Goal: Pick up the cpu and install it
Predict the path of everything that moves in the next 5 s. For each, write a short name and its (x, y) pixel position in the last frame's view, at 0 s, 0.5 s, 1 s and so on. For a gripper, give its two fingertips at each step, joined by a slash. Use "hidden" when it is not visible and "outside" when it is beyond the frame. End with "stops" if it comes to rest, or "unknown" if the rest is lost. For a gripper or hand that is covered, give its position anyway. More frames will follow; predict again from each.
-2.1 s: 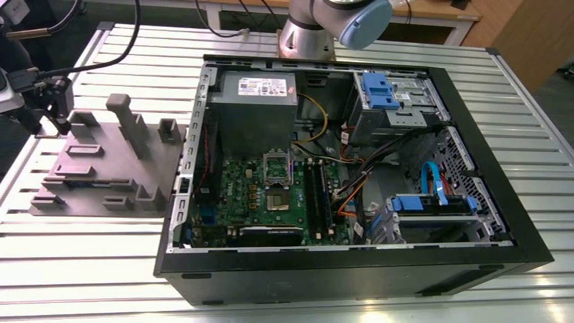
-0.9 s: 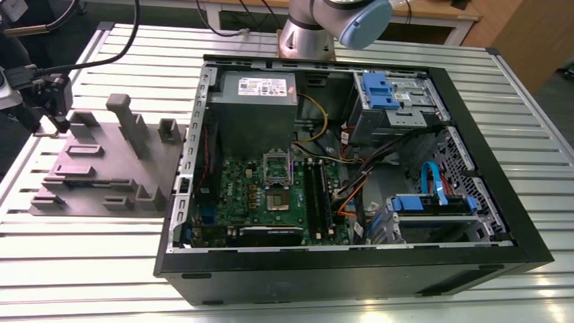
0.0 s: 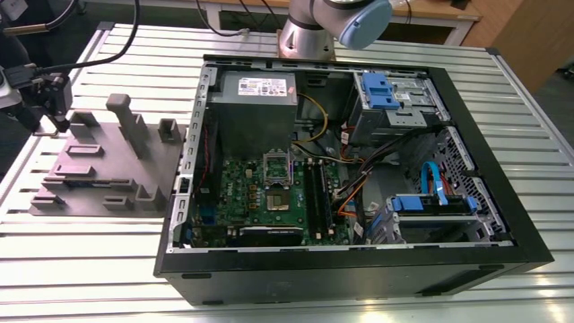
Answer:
silver CPU chip: (45, 127) (44, 127) (44, 126) (43, 126) (42, 125) (41, 124) (40, 122) (38, 120) (37, 119) stops
gripper: (66, 136)/(41, 136) (66, 135)/(40, 135) (65, 135)/(40, 135) (65, 134)/(40, 134) (65, 134)/(39, 134) (64, 132)/(38, 132) (61, 130)/(36, 130) (60, 128)/(34, 128) stops

